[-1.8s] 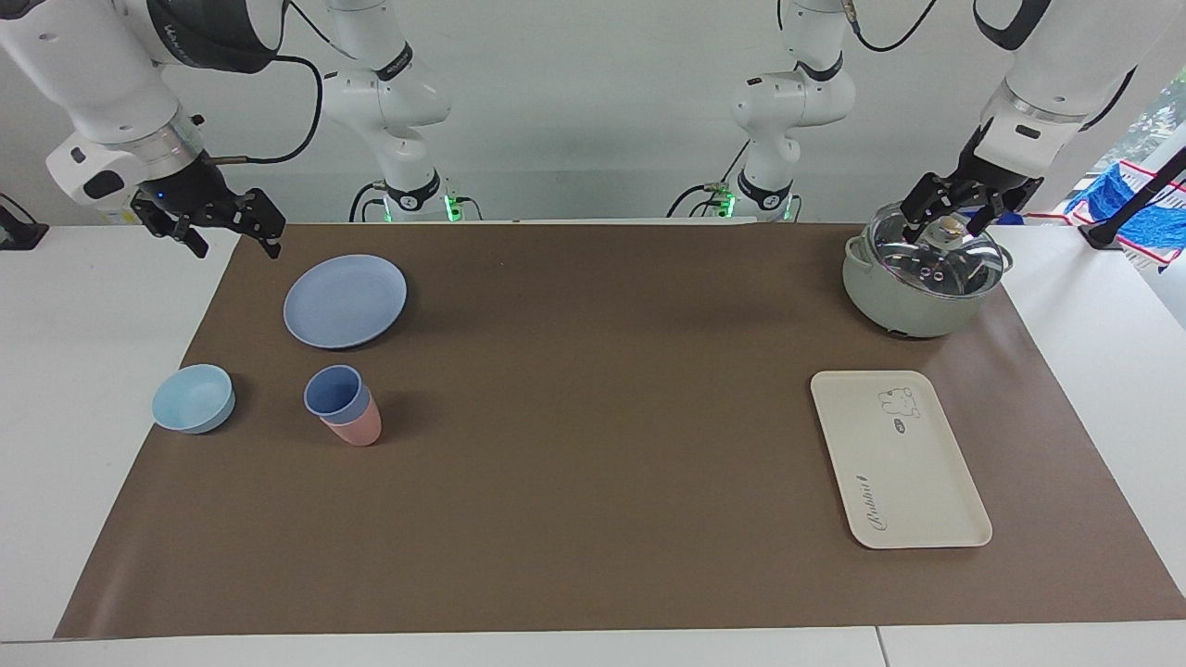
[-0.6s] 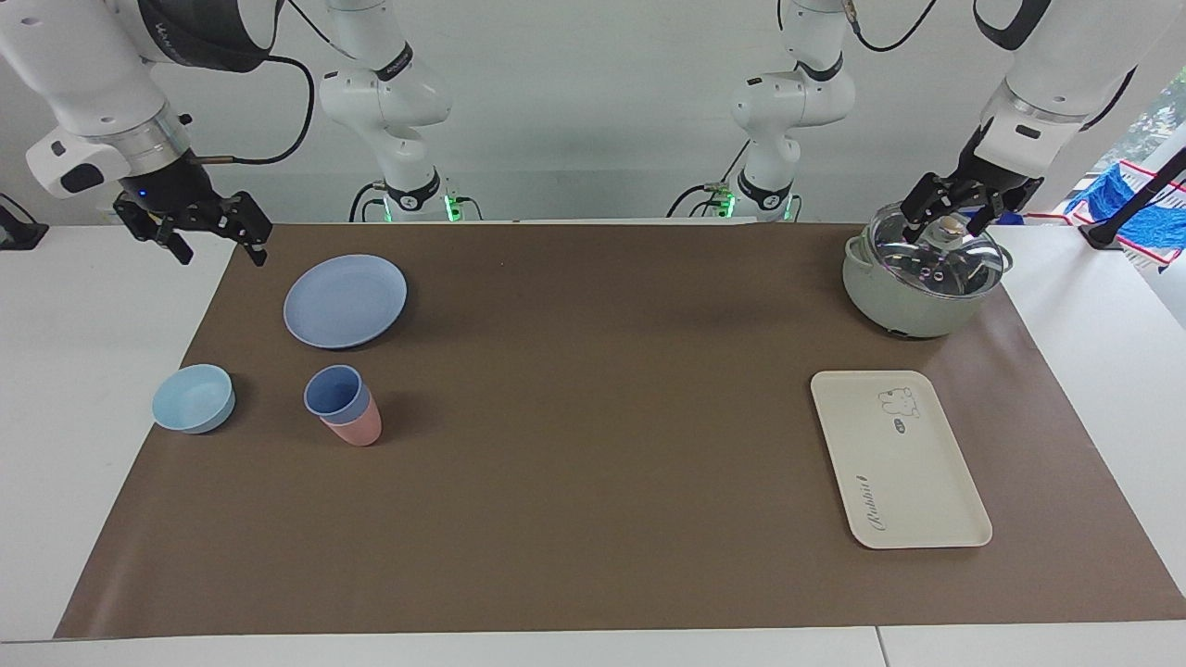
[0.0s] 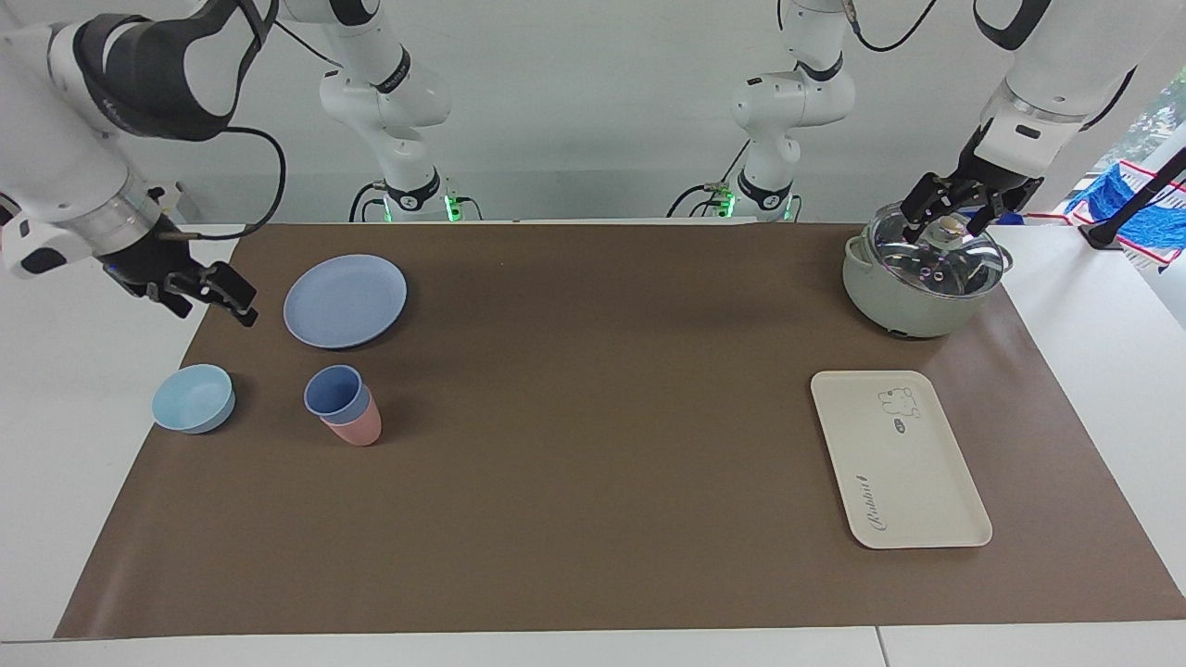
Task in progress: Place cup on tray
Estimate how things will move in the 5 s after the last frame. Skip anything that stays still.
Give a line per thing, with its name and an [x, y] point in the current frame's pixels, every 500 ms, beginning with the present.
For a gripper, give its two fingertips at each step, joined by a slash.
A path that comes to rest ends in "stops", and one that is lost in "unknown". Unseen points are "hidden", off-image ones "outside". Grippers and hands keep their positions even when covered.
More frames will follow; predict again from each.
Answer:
blue cup: [341, 400] [341, 400] [341, 400] [341, 400] [341, 400] [345, 400] [347, 398] [350, 396] [357, 393] [394, 377] [469, 361]
pink cup: [348, 413] [348, 413] [348, 413] [348, 413] [348, 413] [352, 413] [356, 411] [358, 409] [366, 407] [404, 394] [475, 380]
robot's right gripper: [191, 308]/[252, 315] [209, 386]/[255, 405] [240, 421]/[270, 451] [285, 436]/[308, 471] [319, 425]/[336, 465] [335, 416]/[350, 457] [345, 408]/[359, 449] [353, 399]/[365, 439] [367, 399]/[375, 434] [388, 386]/[394, 423] [474, 364]/[484, 402]

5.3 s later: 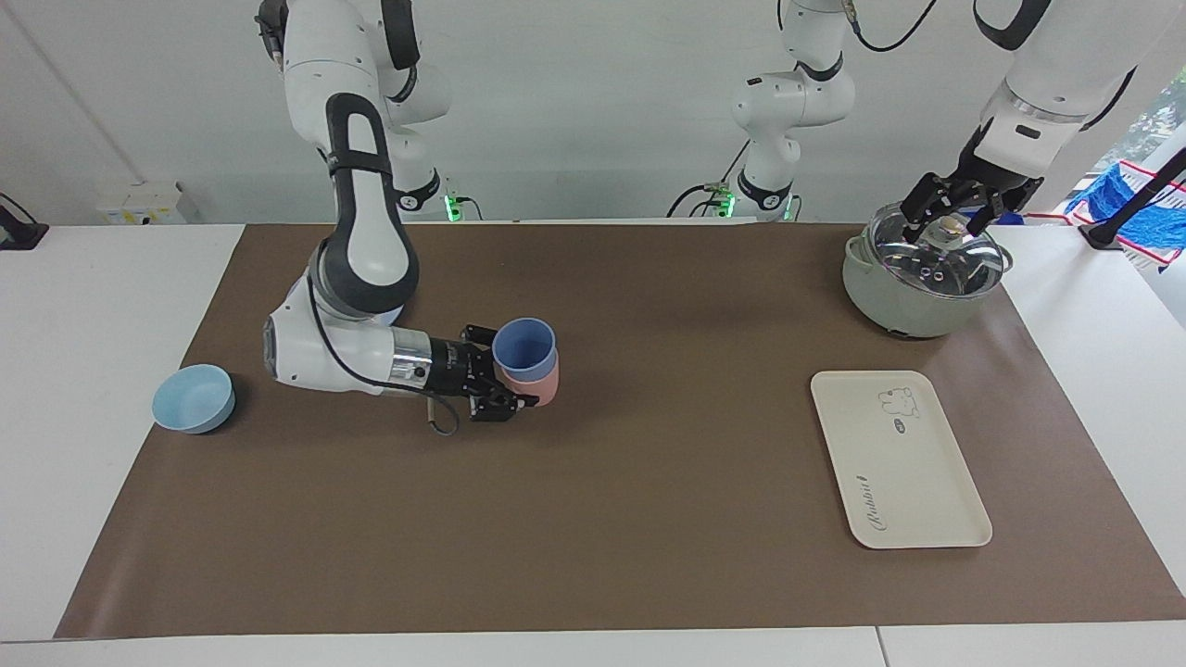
blue cup: [526, 354] [642, 341] [687, 324] [689, 326] [689, 326] [693, 324] [698, 303] [795, 309] [868, 388] [901, 417] [903, 426]
pink cup: [530, 372] [640, 358] [683, 343] [686, 343] [686, 343] [687, 346] [689, 346] [654, 364] [522, 386] [386, 385] [331, 387]
robot's left gripper: [913, 238]/[973, 231] [885, 262]/[943, 253] [768, 298]/[820, 287] [723, 304]/[773, 293] [703, 328]/[746, 316] [711, 325]/[713, 324] [718, 299]/[720, 298] [806, 297]/[808, 296] [891, 381]/[892, 381] [921, 413]/[922, 412] [924, 423]/[925, 422]
robot's right gripper: [527, 359]/[536, 399] [635, 344]/[640, 384] [678, 329]/[680, 367] [679, 330]/[681, 368] [679, 330]/[681, 368] [682, 332]/[682, 371] [683, 332]/[683, 370] [655, 349]/[653, 387] [529, 374]/[526, 415] [394, 372]/[391, 411] [333, 376]/[329, 415]

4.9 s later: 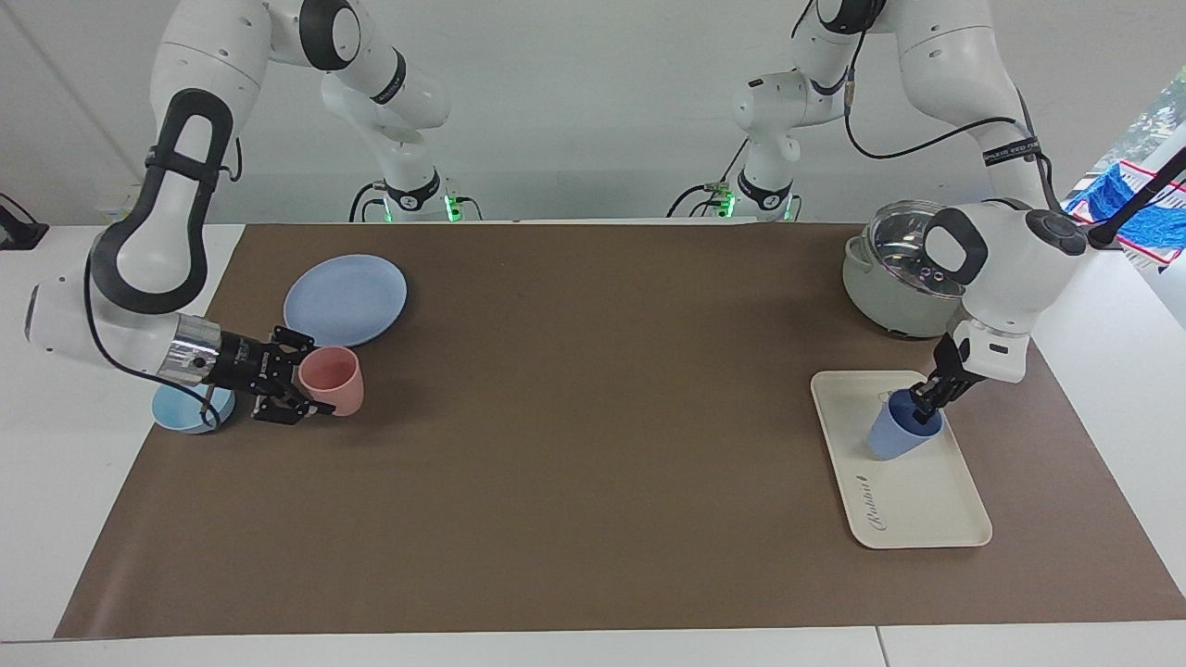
pink cup: [332, 382] [330, 407] stops
robot's left gripper: [923, 420]/[924, 419] [923, 429]/[928, 427] [911, 419]/[953, 409] [893, 324]/[953, 325] [900, 263]/[961, 265] [899, 263]/[959, 265] [903, 263]/[964, 265] stops
robot's right gripper: [340, 370]/[336, 409] [336, 396]/[337, 435] [334, 403]/[337, 441] [330, 395]/[334, 439] [318, 393]/[325, 435] [276, 382]/[284, 422] [228, 346]/[257, 377] [177, 292]/[239, 292] [200, 241]/[267, 235] [196, 238]/[264, 232] [207, 242]/[280, 238]

